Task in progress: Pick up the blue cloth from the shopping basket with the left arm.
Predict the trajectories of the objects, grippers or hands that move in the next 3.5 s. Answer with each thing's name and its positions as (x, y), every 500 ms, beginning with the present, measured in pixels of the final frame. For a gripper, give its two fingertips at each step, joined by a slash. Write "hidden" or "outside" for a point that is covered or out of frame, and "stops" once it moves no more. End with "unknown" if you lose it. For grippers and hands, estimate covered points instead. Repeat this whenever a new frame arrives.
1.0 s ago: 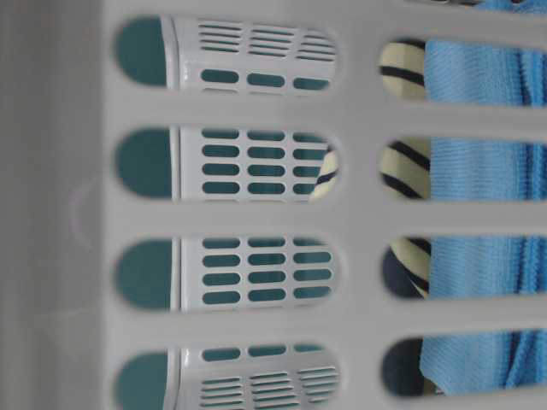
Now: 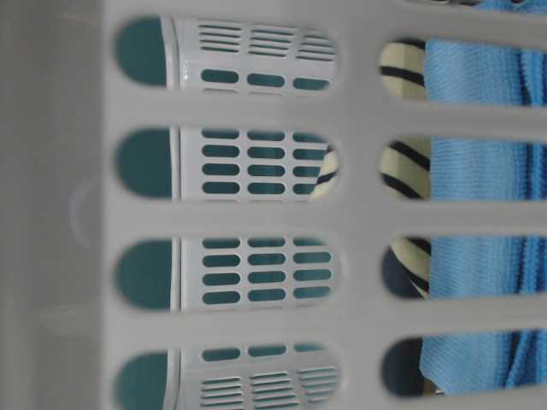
blue cloth: (497, 205) (497, 205) (497, 205) (501, 206) (492, 210) (290, 195) (47, 167) hidden
gripper: outside (173, 251)/(178, 268) (365, 181)/(360, 220) (531, 193)/(527, 218) (526, 197)/(524, 213) (468, 207)/(466, 220) outside outside

